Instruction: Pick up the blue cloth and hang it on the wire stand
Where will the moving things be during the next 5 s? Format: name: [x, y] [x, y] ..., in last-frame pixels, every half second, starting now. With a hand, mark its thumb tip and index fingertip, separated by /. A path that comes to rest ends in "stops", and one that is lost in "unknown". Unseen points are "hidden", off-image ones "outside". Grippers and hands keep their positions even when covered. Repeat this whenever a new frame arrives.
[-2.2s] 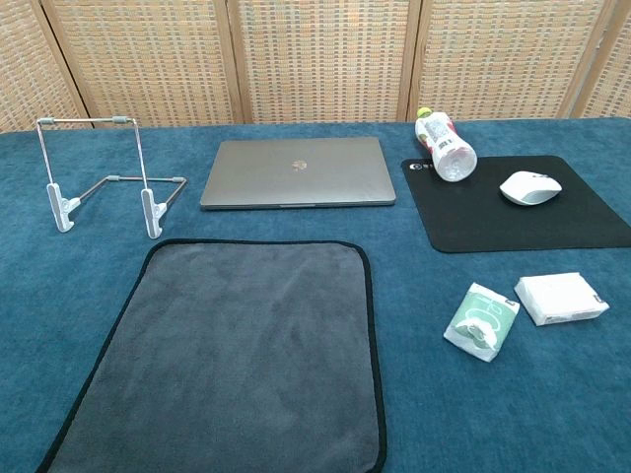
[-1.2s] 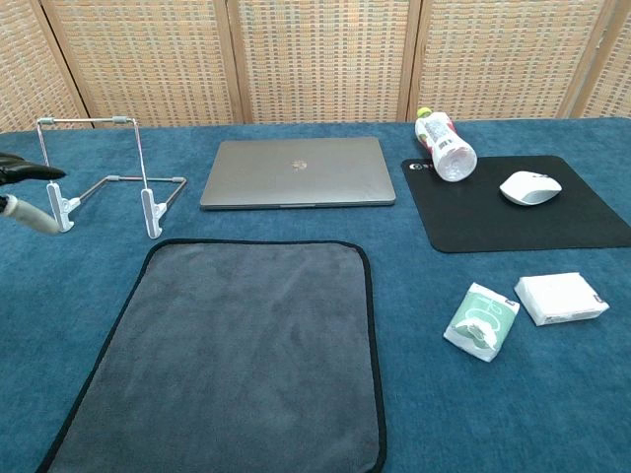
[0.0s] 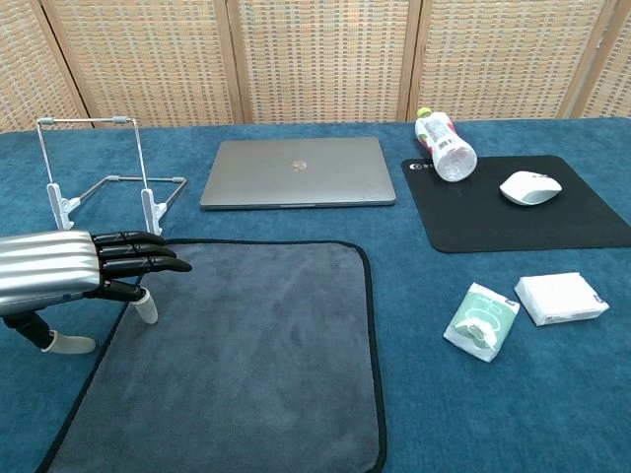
blue and grey cloth: [236, 361] [236, 361] [236, 361] [236, 361] [237, 361] [238, 361] [246, 360] [263, 358] [280, 357] [293, 356] [300, 356]
five-fingered robot hand: [94, 345]/[152, 320] [104, 343]/[162, 318] [112, 343]/[168, 321] [120, 341]/[173, 322] [128, 330]/[173, 323] [136, 318]/[156, 327] [164, 311]/[176, 322] [217, 305]/[229, 317] [273, 301]/[285, 314] [304, 305]/[314, 319] [326, 311]/[336, 325]

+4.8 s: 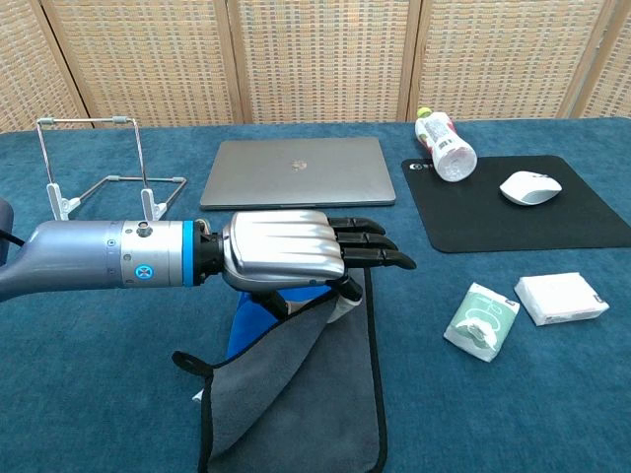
five-fingered robot hand: [319, 307]/[328, 321] [336, 316]/[347, 330] [329, 306]/[433, 258] [222, 317]/[286, 310] [210, 344]/[273, 346] [193, 346]/[253, 345] [192, 356]/[246, 357] [181, 354]/[229, 356] [196, 358]/[223, 366] [214, 349]/[219, 361] [256, 340]/[263, 352]

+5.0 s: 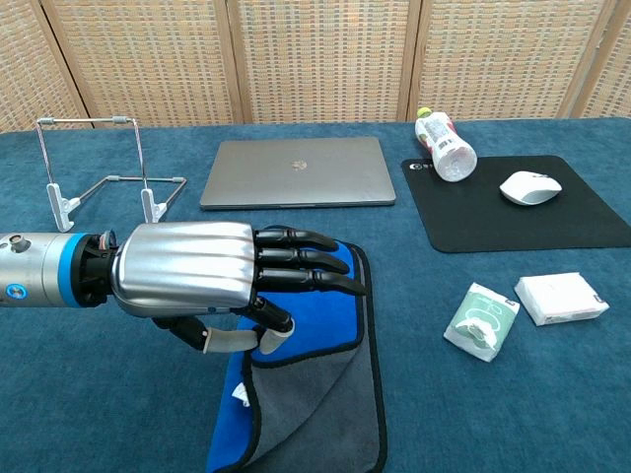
five-fingered robot hand: [256, 340]/[263, 352] [324, 362]/[330, 375] [376, 396]/[381, 412] [390, 396]/[549, 356] [364, 303]/[480, 232] [304, 219]/[346, 176] [292, 231]/[323, 198] [284, 237]/[310, 211] [273, 250]/[296, 227] [267, 253]/[283, 236] [262, 256]/[276, 240]

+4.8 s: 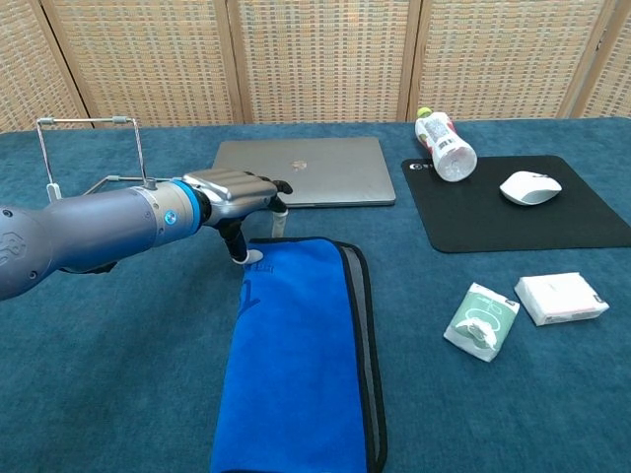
blue and grey cloth: [301, 363] [301, 363] [301, 363] [302, 361] [302, 361] [300, 330] [293, 250] [240, 154] [175, 91] [120, 84] [86, 86]
five-fingered robot hand: [262, 255]/[276, 239] [262, 256]/[276, 240] [267, 259]/[282, 242] [266, 262]/[266, 248] [271, 257]/[269, 245] [275, 209]/[276, 198] [266, 132]/[268, 121] outside outside outside outside

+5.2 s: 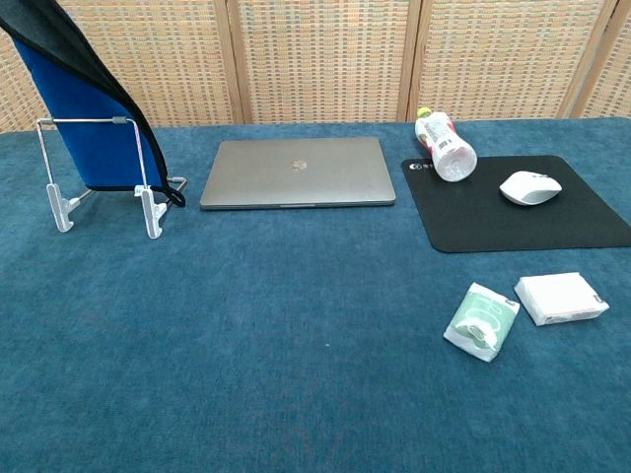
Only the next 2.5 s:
blue and grey cloth: [81, 92] [85, 125] [85, 146] [84, 151] [98, 159] [101, 161]

